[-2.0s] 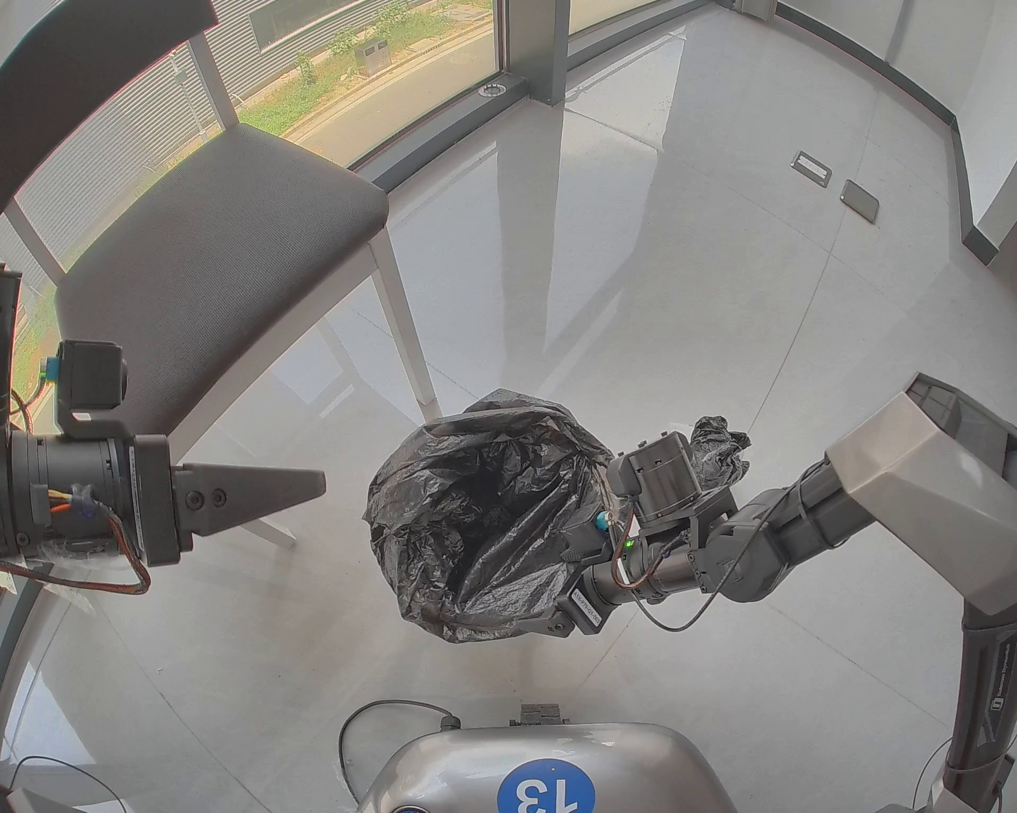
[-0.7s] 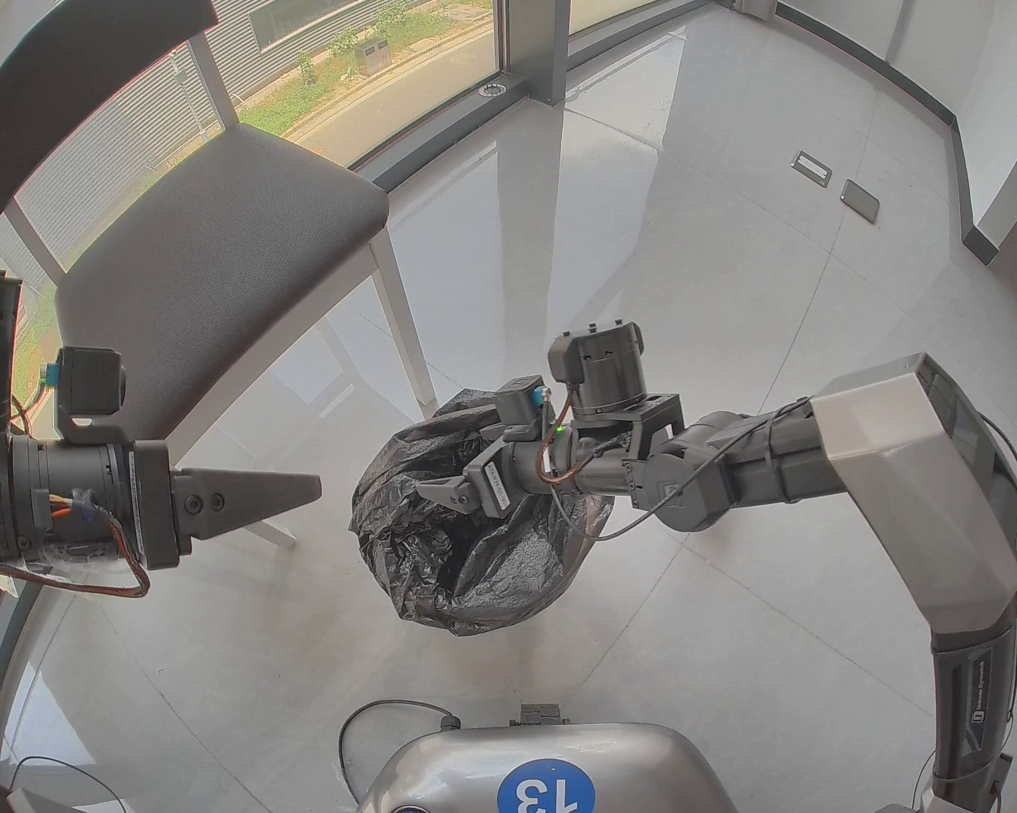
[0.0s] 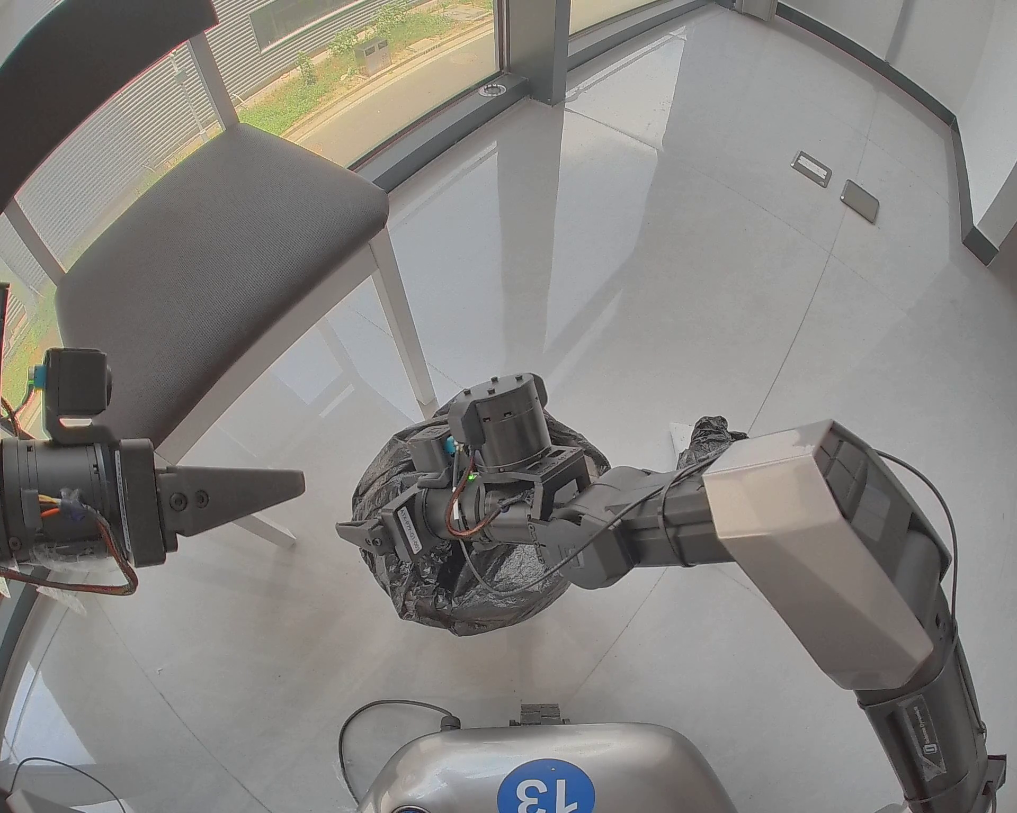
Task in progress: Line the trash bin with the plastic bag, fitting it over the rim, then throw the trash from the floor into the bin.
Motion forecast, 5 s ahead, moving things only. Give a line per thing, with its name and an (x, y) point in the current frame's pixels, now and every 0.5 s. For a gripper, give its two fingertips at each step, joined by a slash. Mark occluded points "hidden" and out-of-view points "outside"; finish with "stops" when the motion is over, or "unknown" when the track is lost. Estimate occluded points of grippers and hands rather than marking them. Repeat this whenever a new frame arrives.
robot's left gripper: (227, 483)/(301, 491) (221, 482)/(294, 490) (220, 480)/(293, 488) (218, 485)/(291, 492) (217, 488)/(289, 496) (212, 490)/(283, 499) (208, 497)/(278, 507) (204, 499)/(273, 510) (203, 487)/(272, 496) (214, 482)/(283, 495) (218, 475)/(289, 489)
robot's right gripper: (341, 528)/(405, 486) (310, 544)/(375, 505) (359, 535)/(422, 495) (372, 531)/(435, 491) (349, 539)/(411, 499) (298, 542)/(363, 501) (283, 564)/(347, 521) (323, 556)/(386, 515) (354, 515)/(419, 472) (427, 455)/(471, 375) (481, 469)/(513, 389)

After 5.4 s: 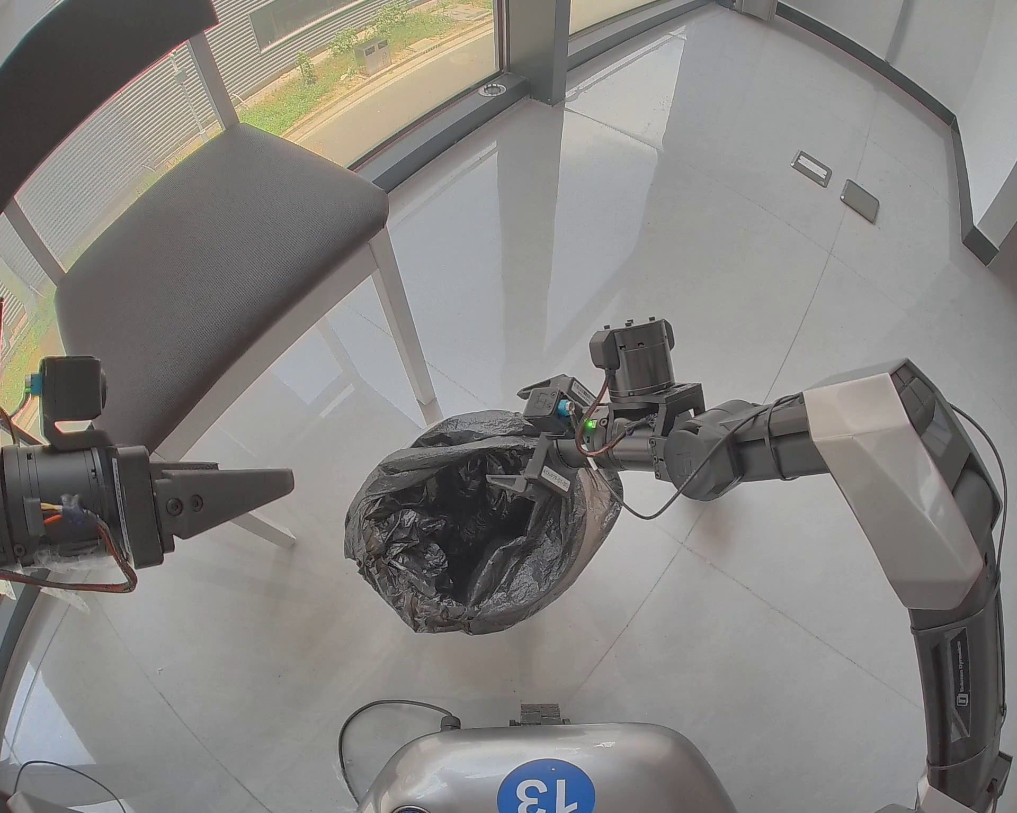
black plastic bin liner: (483, 522) (493, 522) (502, 521) (512, 521) (503, 539) (500, 556) (502, 564) (508, 571) (533, 590) (541, 592) (531, 538)
round gray trash bin: (488, 522) (499, 514) (510, 507) (521, 499) (516, 511) (513, 526) (515, 533) (519, 537) (535, 548) (540, 545) (512, 519)
robot's left gripper: (218, 474)/(290, 488) (221, 472)/(293, 485) (219, 479)/(291, 495) (215, 490)/(285, 509) (213, 499)/(282, 521) (209, 512)/(279, 538) (146, 515)/(215, 555) (72, 649)/(145, 700) (82, 693)/(153, 740) stops
robot's right gripper: (490, 478)/(521, 402) (504, 438)/(505, 435) (513, 419)/(515, 416) (520, 475)/(522, 472) (535, 550)/(536, 547) (535, 596)/(536, 593) (538, 602)/(539, 599) (542, 603)/(542, 600) (552, 616)/(553, 614) (554, 626)/(554, 623) (559, 480)/(560, 477)

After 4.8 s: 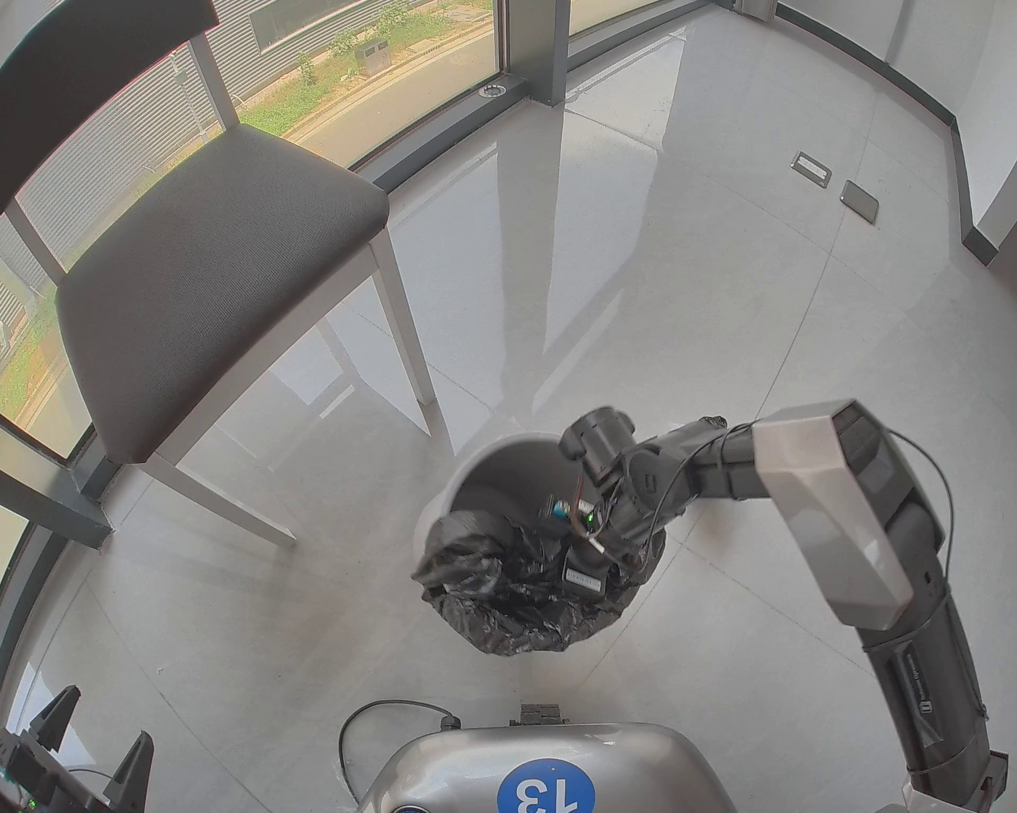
black plastic bin liner: (534, 584) (562, 504) (585, 495) (558, 512) (520, 534) (492, 549) (488, 560) (496, 568) stops
round gray trash bin: (536, 538) (505, 512) (506, 535) (500, 552) (491, 564) (487, 572) stops
robot's right gripper: (549, 579)/(550, 576) (640, 387)/(642, 384) (649, 353)/(651, 350) (511, 379)/(514, 377) (423, 420)/(426, 418) (360, 498)/(388, 471) (363, 503)/(426, 439) (408, 496)/(469, 435) (442, 613)/(491, 550) (420, 632)/(468, 571) (427, 628)/(454, 594)

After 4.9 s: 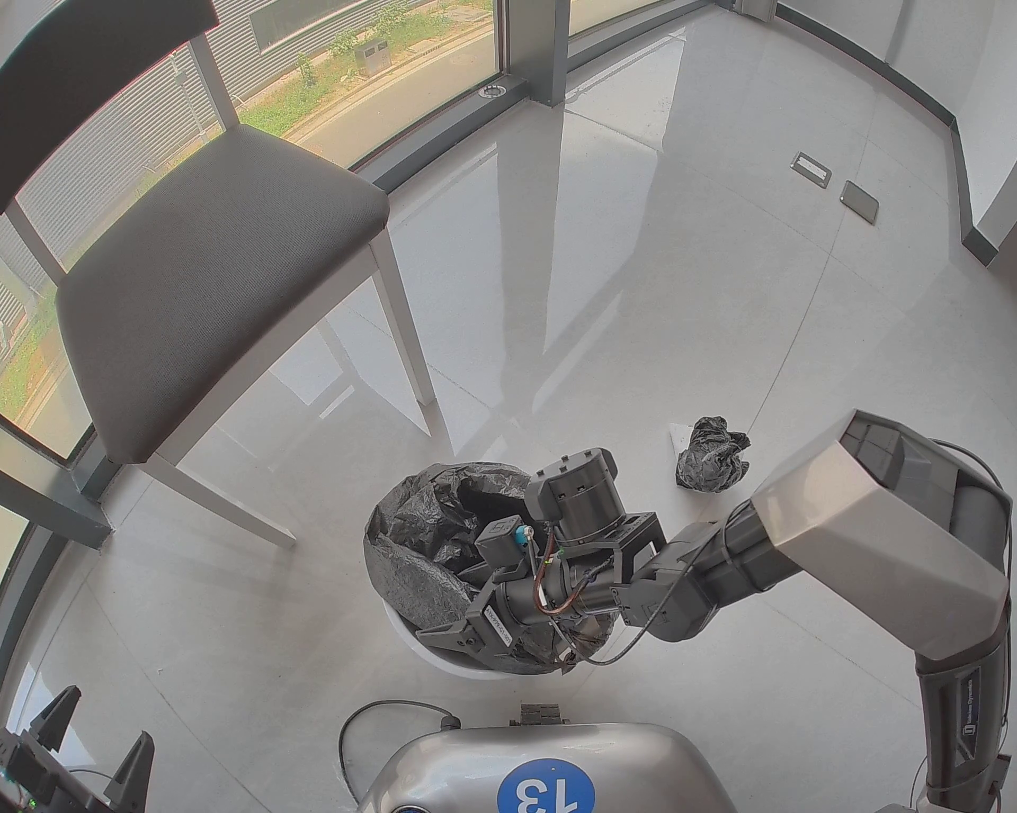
black plastic bin liner: (494, 568) (488, 572) (478, 583) stops
robot's right gripper: (421, 636)/(462, 582) (422, 628)/(424, 626) (382, 680)/(384, 677) (365, 705)/(404, 633) (437, 652)/(480, 581) (474, 684)/(506, 615) (497, 663)/(504, 647) (511, 675)/(512, 671) (508, 703)/(515, 674) (455, 659)/(499, 594) (379, 572)/(439, 528)

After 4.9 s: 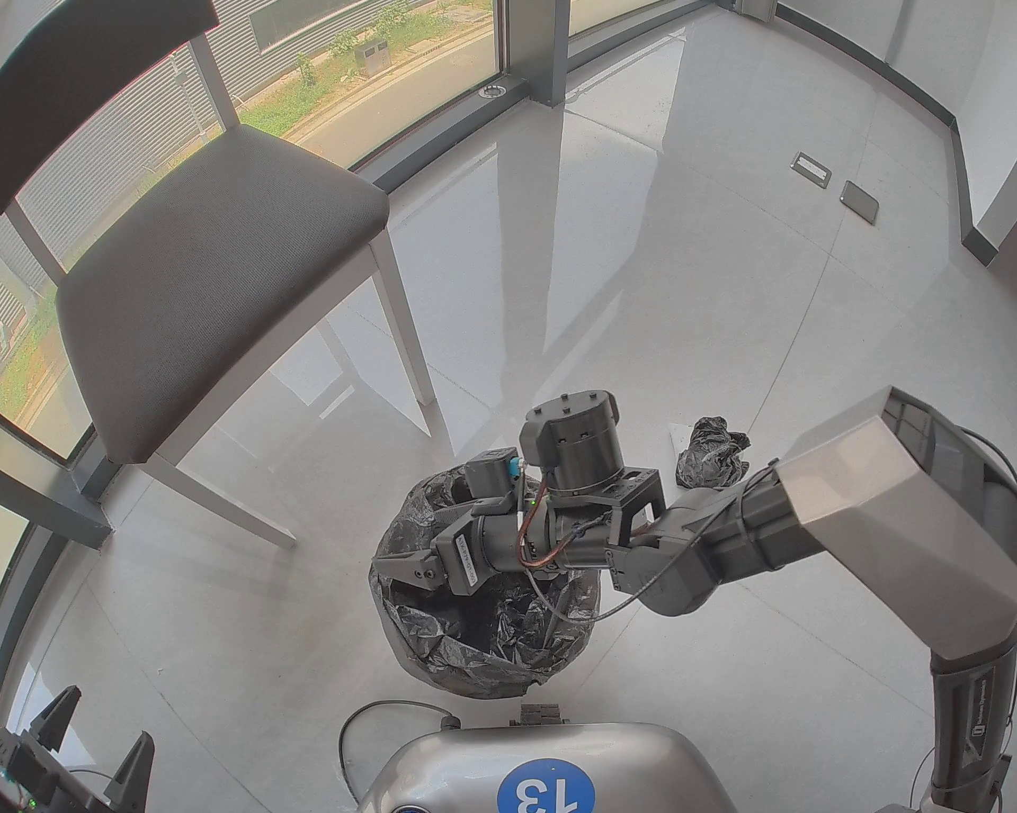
robot's right gripper: (376, 564)/(437, 521) (424, 581)/(477, 532) (424, 580)/(476, 533) (410, 587)/(457, 542) (427, 565)/(429, 563) (402, 512)/(404, 510) (390, 564)/(442, 513) (408, 582)/(462, 529) (399, 572)/(454, 522) (421, 545)/(423, 543) (402, 501)/(404, 499)

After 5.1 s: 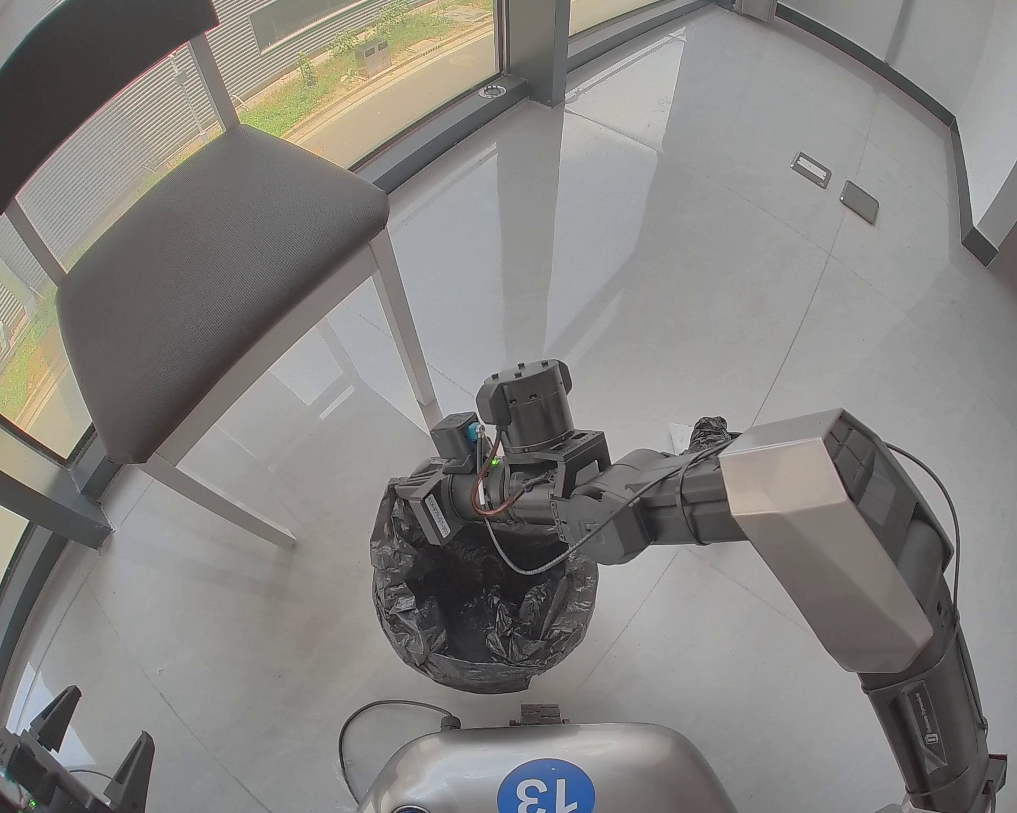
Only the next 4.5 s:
robot's right gripper: (398, 491)/(401, 489) (385, 507)/(393, 500) (374, 537)/(432, 488) (364, 545)/(421, 493) (371, 561)/(427, 512) (347, 528)/(407, 477) (328, 576)/(386, 526) (321, 569)/(379, 524) (442, 492)/(505, 445) (752, 406)/(805, 376)

